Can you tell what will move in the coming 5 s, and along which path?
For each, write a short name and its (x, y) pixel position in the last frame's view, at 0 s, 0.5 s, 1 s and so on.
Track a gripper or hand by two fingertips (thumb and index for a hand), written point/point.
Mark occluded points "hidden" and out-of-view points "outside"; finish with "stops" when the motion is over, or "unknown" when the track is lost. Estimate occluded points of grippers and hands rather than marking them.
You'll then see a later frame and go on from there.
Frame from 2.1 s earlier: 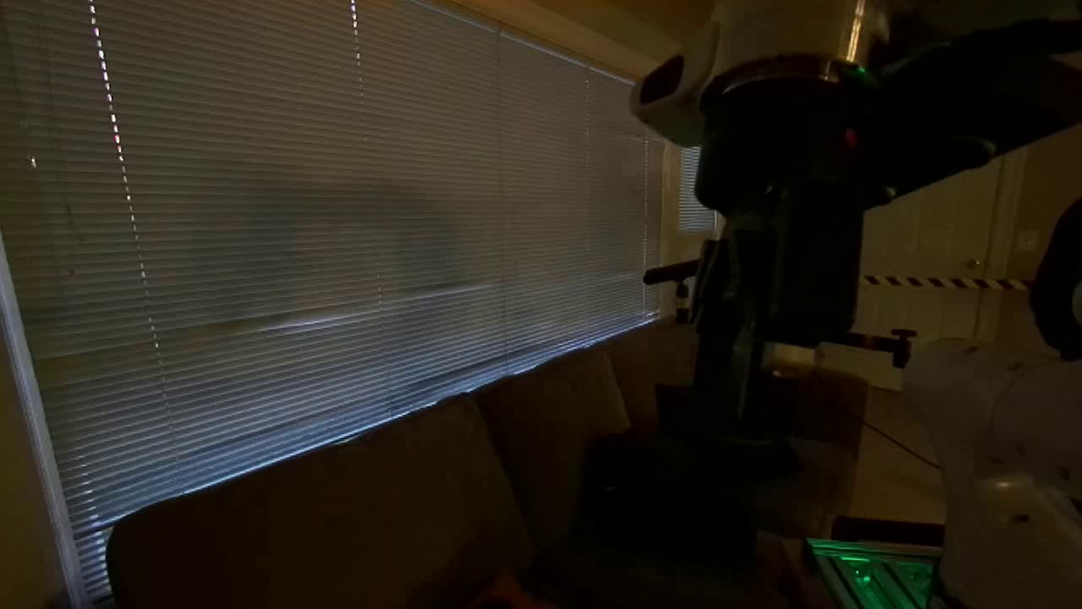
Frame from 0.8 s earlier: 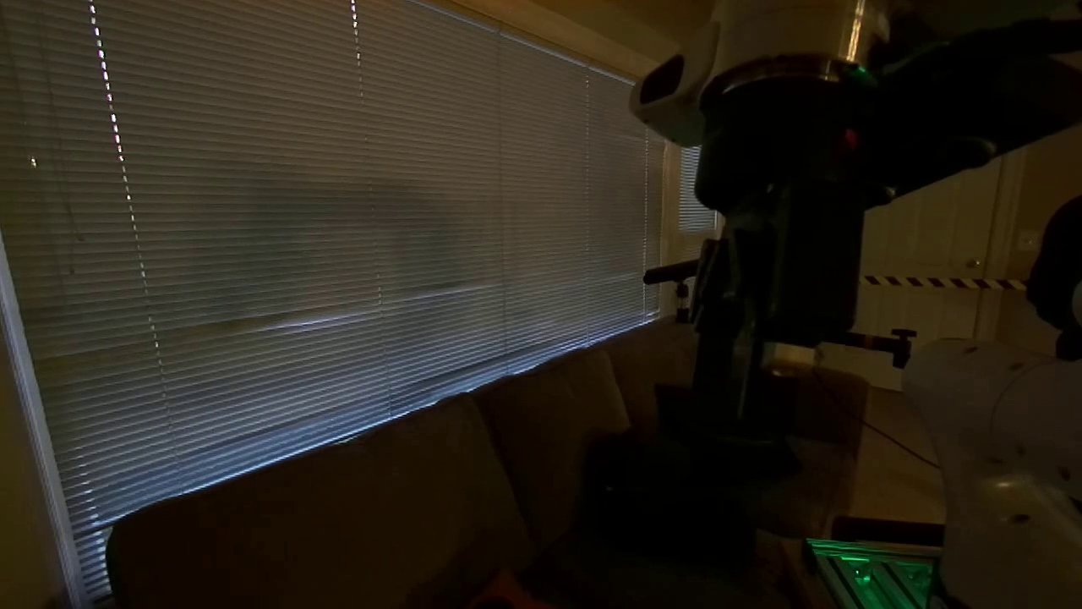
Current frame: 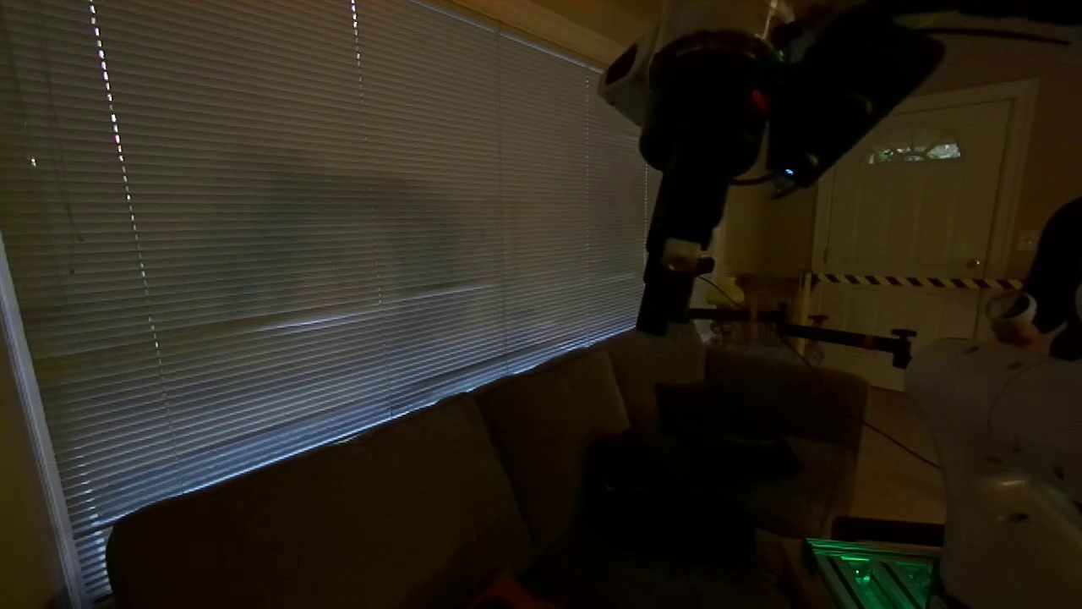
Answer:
human hand: (1011, 315)/(996, 326) outside outside outside (984, 326)/(970, 335) outside outside outside outside outside outside
gripper: (645, 334)/(657, 321) (570, 284)/(547, 238) (506, 279)/(461, 236) (470, 304)/(417, 261) (465, 299)/(412, 261) (467, 297)/(415, 260) (487, 332)/(440, 305) (461, 384)/(410, 371) (468, 431)/(418, 436) (467, 429)/(417, 434) (463, 448)/(416, 451)

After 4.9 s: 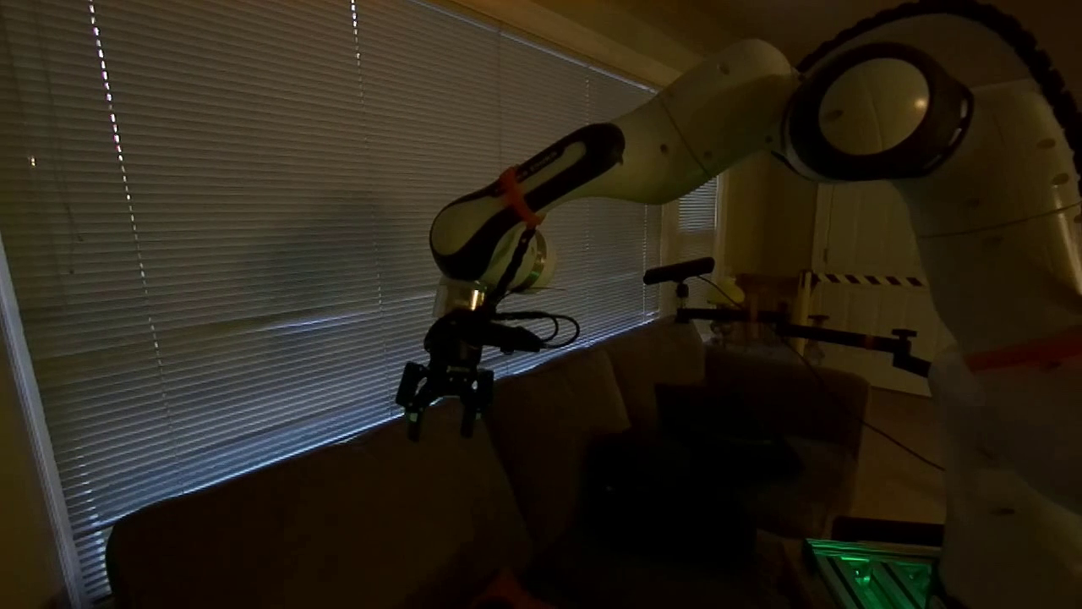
human hand: outside outside outside (986, 266)/(973, 274) (982, 257)/(967, 267) (985, 284)/(970, 292) (1004, 289)/(989, 299) (1038, 277)/(1024, 289) (1048, 279)/(1034, 292) (1021, 304)/(1007, 315) outside
gripper: (466, 435)/(417, 439) (451, 494)/(409, 500) (443, 542)/(403, 552) (438, 547)/(396, 558) (438, 547)/(397, 559) (418, 595)/(377, 607) outside outside outside outside outside

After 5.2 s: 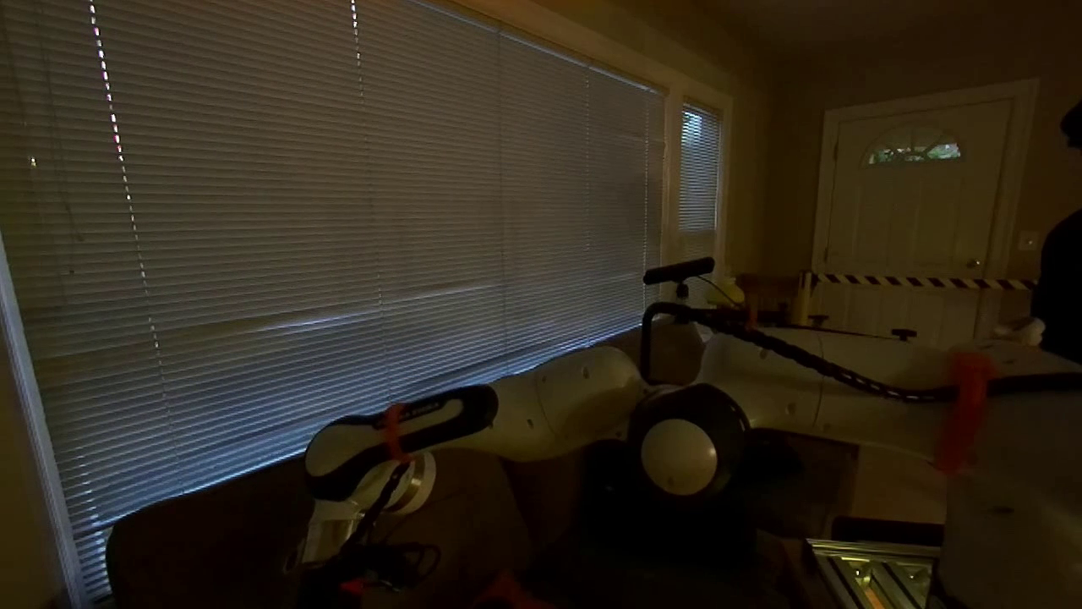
human hand: outside (1021, 296)/(1006, 306) (1033, 304)/(1018, 314) (1035, 308)/(1020, 318) (1018, 303)/(1001, 313) outside (1045, 328)/(1031, 337) (1047, 330)/(1031, 338) outside outside outside

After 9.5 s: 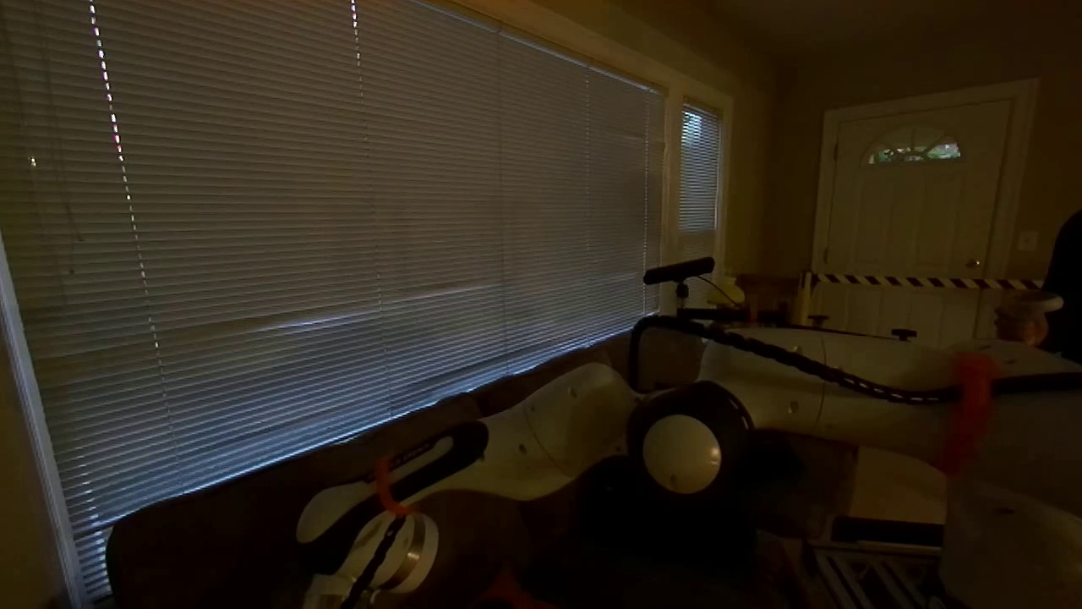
human hand: (1016, 311)/(999, 320) (1019, 310)/(1002, 318) (1019, 310)/(1003, 318) (1018, 310)/(1001, 318) (1009, 306)/(992, 314) (997, 291)/(981, 300) (1008, 273)/(992, 283) (1022, 256)/(1005, 266) (957, 249)/(940, 255) (973, 242)/(958, 251) (979, 240)/(964, 250)

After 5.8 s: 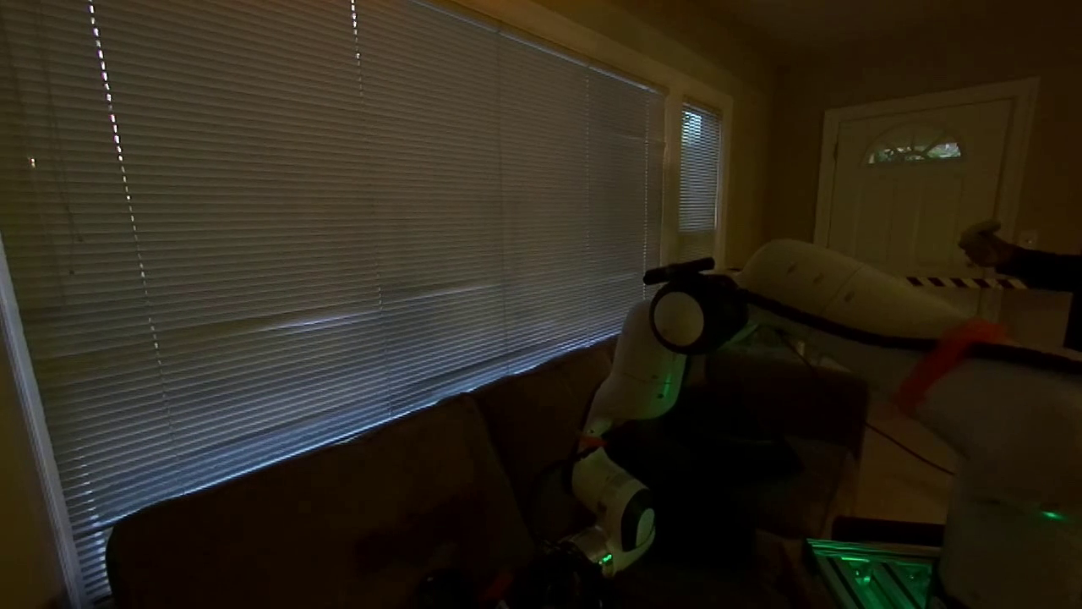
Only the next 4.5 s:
human hand: (979, 239)/(964, 249) (967, 247)/(952, 258) (955, 255)/(940, 266) (949, 259)/(934, 271) (983, 255)/(968, 267) (1038, 254)/(1023, 266) (1036, 257)/(1021, 269) (1030, 254)/(1015, 266) (1024, 248)/(1008, 261) (1018, 242)/(1003, 255)
gripper: outside outside (504, 598)/(505, 596) (523, 590)/(523, 587) (514, 601)/(514, 598) (513, 606)/(513, 603) outside (535, 604)/(535, 602) outside outside

